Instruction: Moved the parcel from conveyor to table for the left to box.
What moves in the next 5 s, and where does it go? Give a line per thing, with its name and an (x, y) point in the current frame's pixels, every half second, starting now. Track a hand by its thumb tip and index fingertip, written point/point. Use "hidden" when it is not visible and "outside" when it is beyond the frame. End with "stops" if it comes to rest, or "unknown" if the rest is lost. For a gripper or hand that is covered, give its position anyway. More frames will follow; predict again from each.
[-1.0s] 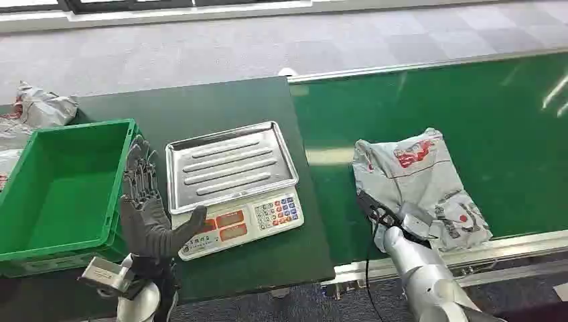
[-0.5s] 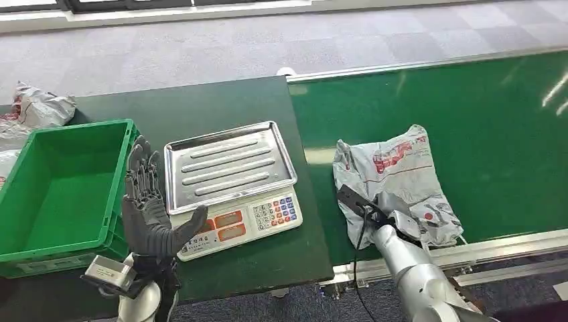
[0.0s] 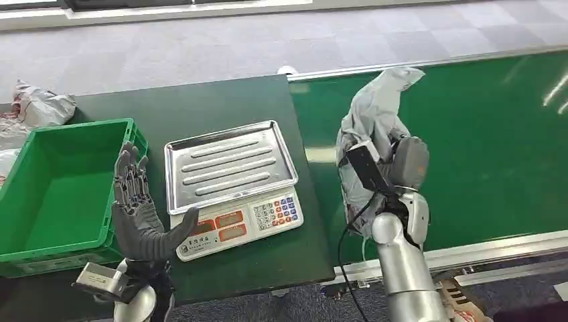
gray plastic parcel with red and black print: (376, 151) (457, 111) (314, 132) (262, 152) (266, 163) (266, 167) (266, 171) (268, 172) (269, 172) (266, 177) (257, 182)
left robot hand: (193, 210)/(123, 152) (193, 209)/(123, 153) (196, 201)/(124, 145) (198, 195)/(124, 136) (203, 194)/(132, 133) (211, 197)/(147, 134) (219, 200)/(162, 135) (244, 194)/(249, 158) (253, 195)/(273, 171) (263, 194)/(268, 189) (251, 183)/(254, 170)
right robot hand: (383, 153)/(394, 140) (425, 102)/(456, 109) (306, 110)/(317, 101) (253, 138)/(249, 120) (300, 155)/(296, 123) (382, 156)/(387, 103) (465, 157)/(479, 84) (409, 197)/(553, 188) (418, 163)/(567, 196) (421, 147)/(567, 177) (412, 146)/(567, 174)

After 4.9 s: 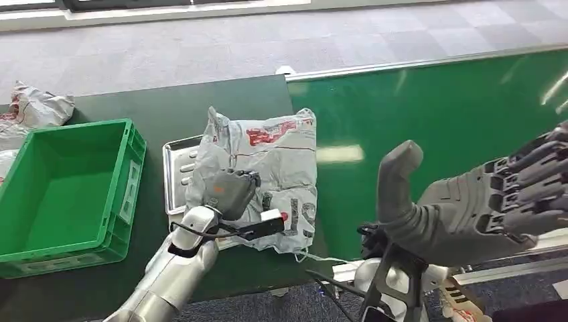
gray plastic parcel with red and black print: (257, 181) (257, 182) (257, 183) (257, 184) (256, 183) (253, 180) (201, 145) (117, 106) (93, 129) (69, 153) (55, 167)
left robot hand: (255, 189)/(259, 182) (237, 161)/(234, 123) (241, 175)/(247, 143) (245, 189)/(260, 162) (250, 200)/(266, 184) (254, 200)/(260, 194) (190, 173)/(186, 163) (93, 144)/(74, 125) (86, 155)/(59, 122) (80, 165)/(43, 118) (75, 172)/(34, 117)
right robot hand: (413, 146)/(567, 173) (409, 148)/(567, 176) (401, 145)/(565, 157) (393, 142)/(562, 137) (388, 140)/(560, 125) (387, 140)/(558, 126) (386, 145)/(555, 131) (389, 150)/(553, 139) (395, 152)/(557, 145) (401, 154)/(561, 151) (405, 156)/(564, 154)

